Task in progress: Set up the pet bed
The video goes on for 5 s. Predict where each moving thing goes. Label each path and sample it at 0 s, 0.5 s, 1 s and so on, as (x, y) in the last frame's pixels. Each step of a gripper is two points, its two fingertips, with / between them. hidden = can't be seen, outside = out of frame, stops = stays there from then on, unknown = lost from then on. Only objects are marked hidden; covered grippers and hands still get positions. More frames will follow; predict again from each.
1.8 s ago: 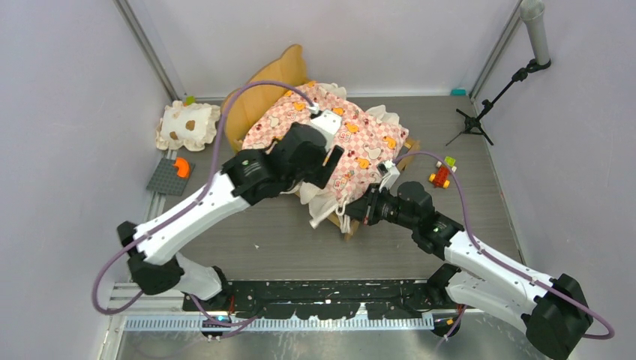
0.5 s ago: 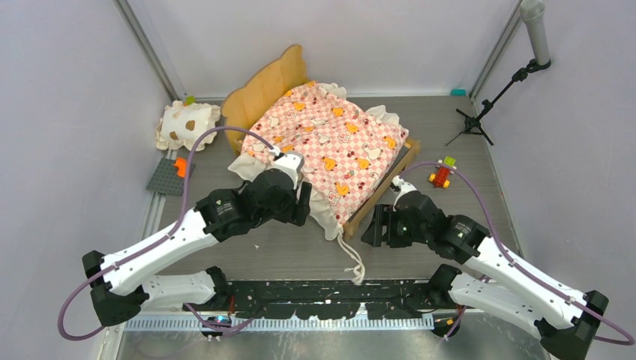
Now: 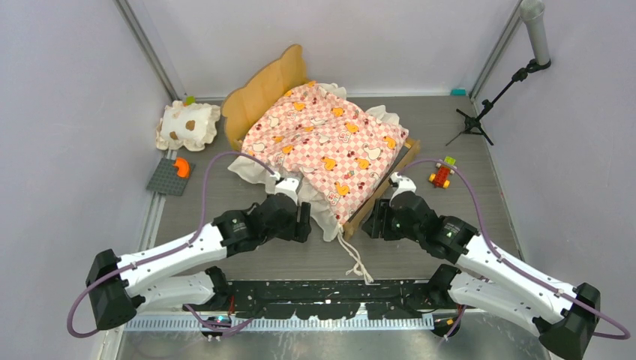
robot's left gripper: (290, 223)/(311, 228) (307, 218)/(332, 223) (326, 210)/(345, 213) (336, 200)/(337, 200) (334, 182)/(335, 182) (334, 184)/(335, 184) (335, 183)/(336, 183) (335, 182)/(336, 183) (336, 178)/(337, 178) (336, 177)/(337, 177) (336, 170)/(337, 170)
robot's right gripper: (363, 227)/(376, 227) (362, 224)/(373, 223) (364, 223)/(375, 223) (365, 225)/(375, 225) (353, 211)/(363, 209) (338, 202)/(346, 196) (334, 200)/(341, 195) (331, 198)/(338, 193) (326, 201)/(332, 196) (319, 201)/(325, 196) (317, 200)/(320, 199)

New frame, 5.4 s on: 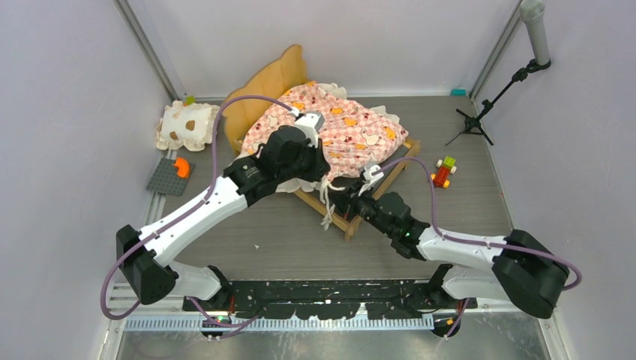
robot's left gripper: (328, 167)/(329, 167) (323, 171)/(324, 171) (322, 171)/(323, 172) (321, 171)/(322, 171) (321, 171)/(322, 172) (320, 170)/(321, 171) (318, 172)/(319, 173) (318, 174)/(319, 175) (319, 176)/(320, 177) (318, 177)/(319, 177) (313, 173)/(314, 173)
robot's right gripper: (329, 193)/(329, 193) (332, 182)/(332, 182) (333, 176)/(333, 176) (336, 171)/(336, 171) (334, 171)/(334, 171) (326, 178)/(326, 177) (325, 183)/(326, 183) (327, 188)/(327, 188) (329, 193)/(329, 193) (329, 194)/(330, 193) (323, 180)/(323, 180)

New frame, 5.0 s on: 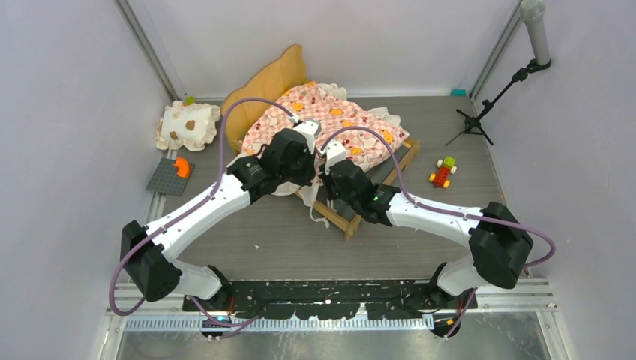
robot's left gripper: (313, 173)/(314, 173) (315, 175)/(316, 175) (318, 182)/(319, 183) (319, 182)/(320, 183) (320, 181)/(320, 182) (321, 176)/(322, 177) (322, 174)/(323, 174) (322, 174)/(323, 174) (324, 182)/(325, 182) (328, 186)/(329, 187) (336, 192)/(337, 193)
robot's right gripper: (323, 180)/(323, 180) (330, 194)/(330, 194) (329, 201)/(330, 200) (334, 209)/(342, 205) (338, 204)/(347, 198) (333, 207)/(344, 200) (333, 188)/(341, 184) (332, 194)/(333, 194) (336, 207)/(336, 207) (340, 209)/(346, 205) (354, 210)/(362, 206)

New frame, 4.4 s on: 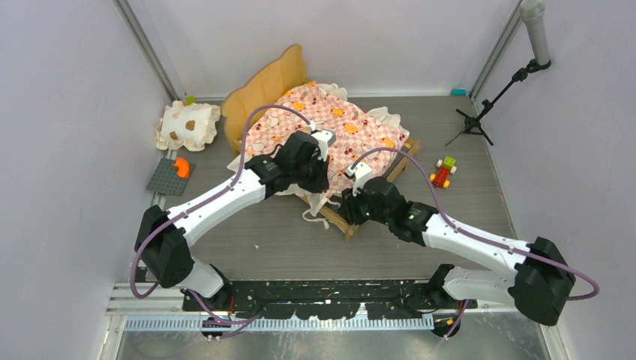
pink checkered ruffled cushion: (321, 141) (321, 143) (322, 145) (322, 146) (322, 146) (320, 146) (315, 145) (305, 150) (306, 152) (317, 155) (322, 159)
wooden pet bed with mustard headboard: (311, 134) (311, 134) (311, 134) (311, 134) (311, 134) (311, 134) (307, 134) (293, 141) (292, 144) (303, 148) (308, 152)
robot's left gripper: (327, 186)/(328, 186) (335, 191)/(335, 192) (342, 199)/(350, 202) (330, 179)/(350, 187) (294, 209)/(313, 217) (292, 213)/(309, 222) (302, 208)/(318, 219) (313, 219)/(325, 237) (323, 225)/(335, 244) (333, 223)/(347, 242) (352, 229)/(367, 249)
robot's right gripper: (339, 211)/(345, 207) (352, 208)/(359, 204) (364, 210)/(375, 206) (367, 202)/(382, 205) (374, 194)/(386, 199) (374, 190)/(381, 192) (381, 188)/(381, 188) (375, 179)/(377, 179) (379, 175)/(380, 176) (393, 183)/(395, 184) (397, 186)/(399, 188)

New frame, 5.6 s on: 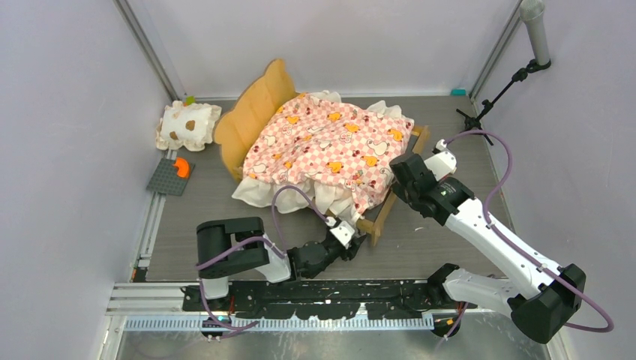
robot's left gripper: (355, 221)/(367, 233) (353, 212)/(365, 219) (360, 221)/(361, 222) (365, 248)/(366, 249) (363, 254)/(363, 255) (358, 258)/(359, 259) (360, 259)/(361, 260) (362, 262)/(363, 263) (371, 282)/(373, 286) (351, 295)/(355, 304) (322, 263)/(338, 275)
robot's right gripper: (396, 183)/(398, 185) (394, 179)/(397, 182) (393, 180)/(395, 183) (392, 181)/(394, 183) (390, 194)/(393, 197) (390, 192)/(393, 194) (388, 188)/(393, 190) (387, 171)/(403, 179) (390, 190)/(406, 196) (391, 203)/(408, 208) (382, 219)/(394, 221)

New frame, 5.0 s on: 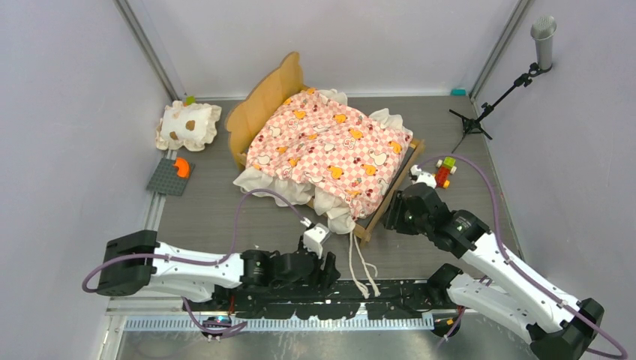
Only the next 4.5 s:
pink checkered ruffled cushion: (323, 153) (323, 153) (321, 151) (319, 148) (318, 145) (316, 138) stops
wooden pet bed with mustard headboard: (314, 143) (314, 143) (312, 141) (309, 138) (308, 135) (305, 127) stops
robot's left gripper: (323, 261)/(339, 272) (333, 249)/(350, 258) (323, 230)/(338, 235) (310, 223)/(326, 227) (312, 215)/(323, 217) (315, 202)/(325, 203) (319, 235)/(332, 240) (337, 234)/(350, 236) (339, 240)/(350, 241) (334, 240)/(345, 241)
robot's right gripper: (381, 220)/(394, 222) (373, 240)/(389, 240) (370, 243)/(380, 242) (369, 222)/(377, 222) (367, 224)/(376, 224) (368, 202)/(378, 203) (373, 223)/(384, 224) stops

